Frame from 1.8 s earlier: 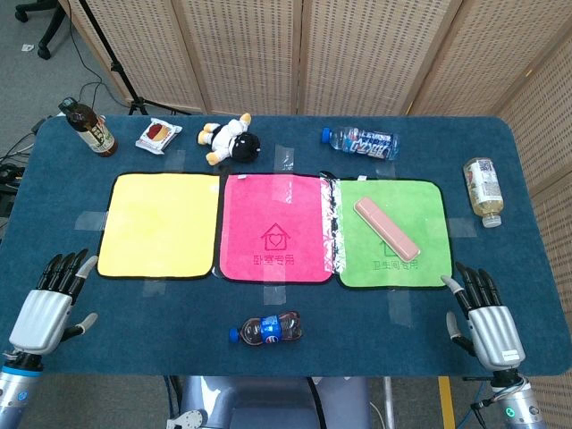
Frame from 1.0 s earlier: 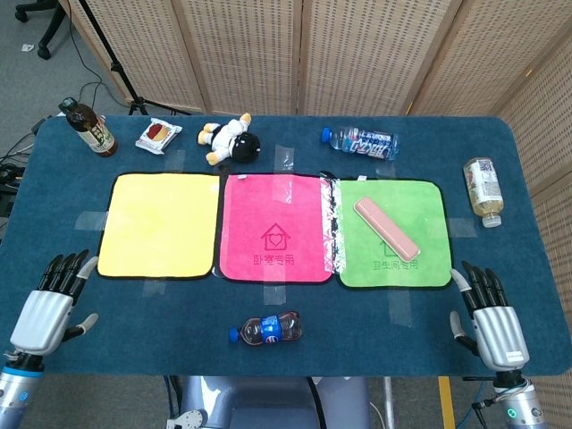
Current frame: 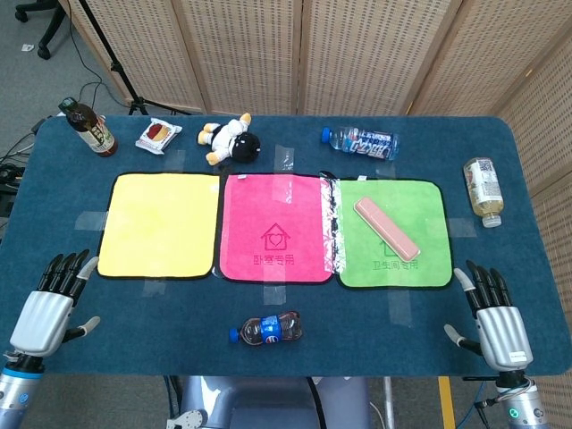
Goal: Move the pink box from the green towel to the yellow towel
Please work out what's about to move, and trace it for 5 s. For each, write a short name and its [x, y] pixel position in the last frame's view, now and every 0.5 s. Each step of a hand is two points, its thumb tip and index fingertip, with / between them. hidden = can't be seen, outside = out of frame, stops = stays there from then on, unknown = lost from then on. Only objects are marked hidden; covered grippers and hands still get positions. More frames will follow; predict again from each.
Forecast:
pink box: [386, 230] [386, 230] [386, 230] [386, 230] [386, 230] [386, 230] [386, 230] [386, 230] [382, 229] [376, 231] [368, 233]
left robot hand: [98, 318]/[97, 258] [100, 318]/[98, 258] [100, 316]/[97, 256] [104, 315]/[102, 255] [106, 314]/[106, 254] [107, 314]/[108, 254] [108, 315]/[110, 255] [110, 316]/[112, 256] stops
right robot hand: [446, 326]/[455, 270] [440, 322]/[450, 264] [417, 303]/[426, 242] [406, 277]/[418, 224] [396, 256]/[409, 210] [389, 255]/[403, 212] [384, 257]/[398, 214] [378, 260]/[390, 217] [370, 261]/[382, 218] [364, 264]/[375, 220] [356, 266]/[367, 222]

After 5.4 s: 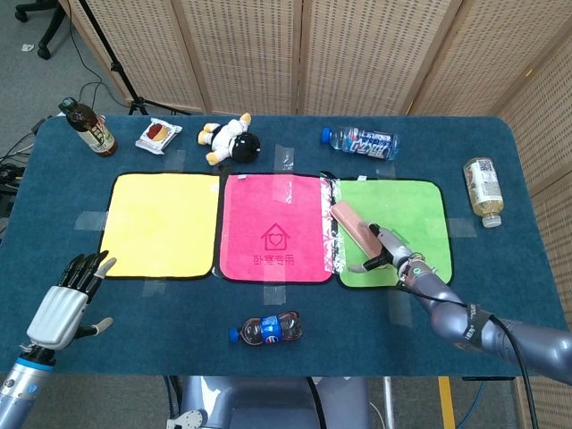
pink box: [360, 233] [352, 235] [345, 236] [327, 242] [308, 246] [286, 252] [275, 256] stops
right robot hand: [349, 267]/[360, 223] [340, 270]/[352, 225] [333, 271]/[345, 226] [317, 278]/[327, 231] [299, 284]/[309, 236] [279, 293]/[287, 243] [271, 293]/[278, 241] [303, 276]/[310, 221] [345, 293]/[348, 231] [402, 307]/[408, 245] [447, 313]/[459, 257]

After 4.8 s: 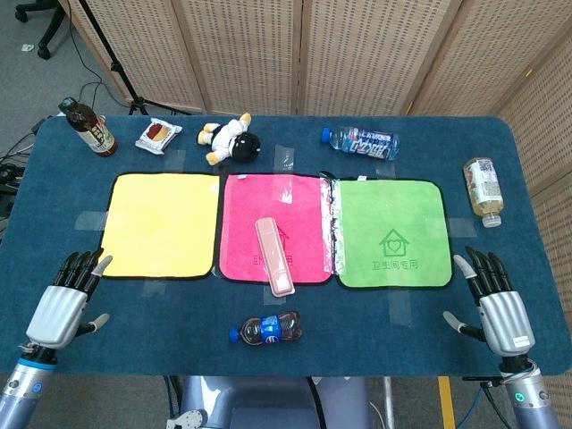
pink box: [274, 256] [274, 256] [274, 256] [274, 256] [274, 256] [274, 256] [274, 256] [262, 249] [241, 238] [227, 230] [200, 219]
left robot hand: [108, 315]/[111, 256] [118, 317]/[130, 260] [139, 295]/[177, 249] [186, 274]/[222, 241] [231, 277]/[266, 248] [254, 284]/[290, 261] [260, 290]/[293, 269] [239, 285]/[274, 262] [214, 275]/[248, 252] [193, 270]/[226, 244] [167, 263]/[196, 233]
right robot hand: [444, 313]/[455, 256] [452, 314]/[467, 259] [455, 311]/[474, 256] [459, 309]/[480, 253] [467, 306]/[492, 249] [477, 303]/[507, 247] [482, 302]/[515, 247] [481, 303]/[512, 247] [476, 304]/[508, 248] [474, 304]/[504, 248] [471, 305]/[499, 249]

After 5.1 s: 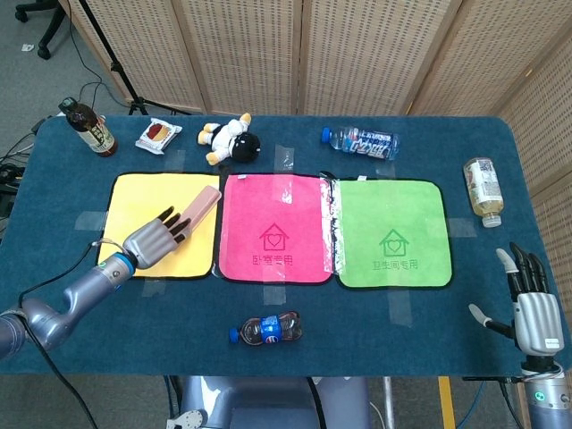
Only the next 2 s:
pink box: [194, 217] [183, 216] stops
left robot hand: [161, 261]/[189, 231] [132, 259]/[163, 228] [115, 250]/[144, 214] [121, 244]/[142, 194] [114, 274]/[118, 213]

